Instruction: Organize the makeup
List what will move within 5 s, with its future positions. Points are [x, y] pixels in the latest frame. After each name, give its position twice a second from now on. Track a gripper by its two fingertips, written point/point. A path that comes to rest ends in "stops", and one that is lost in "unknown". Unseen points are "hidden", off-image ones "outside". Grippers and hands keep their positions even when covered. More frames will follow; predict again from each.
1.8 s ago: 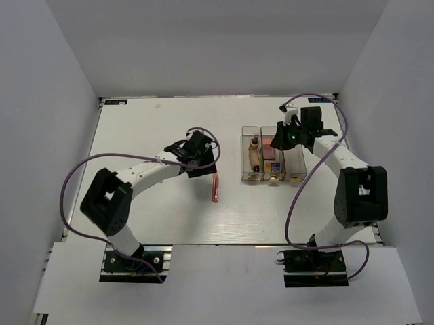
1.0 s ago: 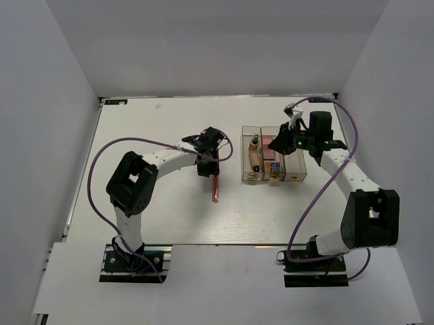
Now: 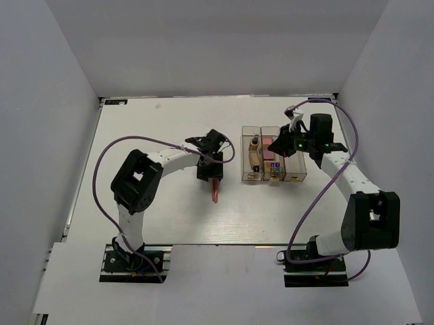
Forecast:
slim pink makeup brush: [214, 188] [212, 188] [212, 188] [212, 188] [212, 188] [210, 187] [208, 185] [226, 169] [277, 149] [292, 149] [297, 160]
robot's left gripper: [208, 179]/[219, 179] [206, 182]/[215, 182] [208, 182]/[216, 181] [207, 185]/[213, 184] [208, 184]/[213, 184] [207, 183]/[213, 183] [205, 185]/[207, 185] [225, 165]/[227, 165] [279, 147]/[280, 148] [293, 144]/[294, 144] [293, 142]/[299, 143]
robot's right gripper: [268, 147]/[268, 147] [269, 147]/[269, 147] [269, 148]/[269, 148] [268, 148]/[268, 148] [269, 147]/[269, 147] [269, 147]/[269, 147] [270, 147]/[270, 147] [275, 138]/[275, 138] [315, 119]/[315, 119] [323, 120]/[323, 120] [323, 121]/[323, 121]

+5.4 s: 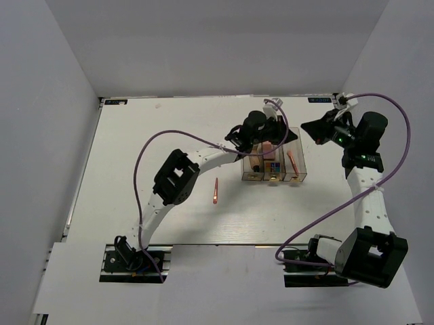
pink brush with copper ferrule: [216, 190] [216, 190] [216, 190] [216, 190] [216, 190] [216, 190] [216, 190] [216, 190] [216, 190] [216, 190] [220, 171]
robot's left gripper: [297, 136]/[297, 136] [239, 125]/[246, 125] [171, 171]/[188, 163] [159, 182]/[177, 170] [159, 180]/[178, 168] [156, 182]/[173, 169] [156, 184]/[174, 171] stops
robot's right gripper: [301, 124]/[301, 124] [273, 150]/[273, 149] [237, 161]/[236, 160] [222, 149]/[221, 149] [218, 113]/[209, 95] [199, 90]/[213, 75] [223, 146]/[224, 145] [215, 176]/[223, 172] [214, 188]/[223, 184] [212, 191]/[220, 187] [217, 187]/[218, 187]

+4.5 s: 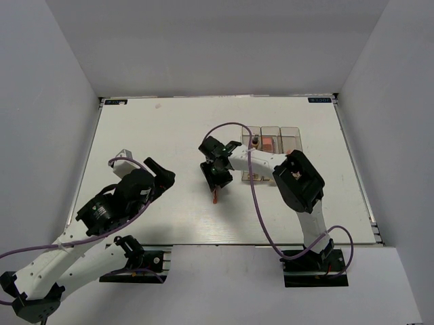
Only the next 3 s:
pink brush with copper ferrule: [216, 190] [220, 170] [224, 149] [246, 136] [266, 144] [287, 151] [296, 154]
robot's left gripper: [155, 187]/[173, 173] [156, 187]/[173, 174] [159, 186]/[176, 173] [168, 181]/[186, 171] [174, 179]/[192, 170] [176, 180]/[195, 172] [181, 176]/[201, 169]
robot's right gripper: [212, 190]/[220, 187] [217, 187]/[218, 187] [213, 171]/[213, 170] [267, 115]/[268, 115] [296, 141]/[297, 140] [285, 149]/[298, 147] [274, 127]/[291, 124]

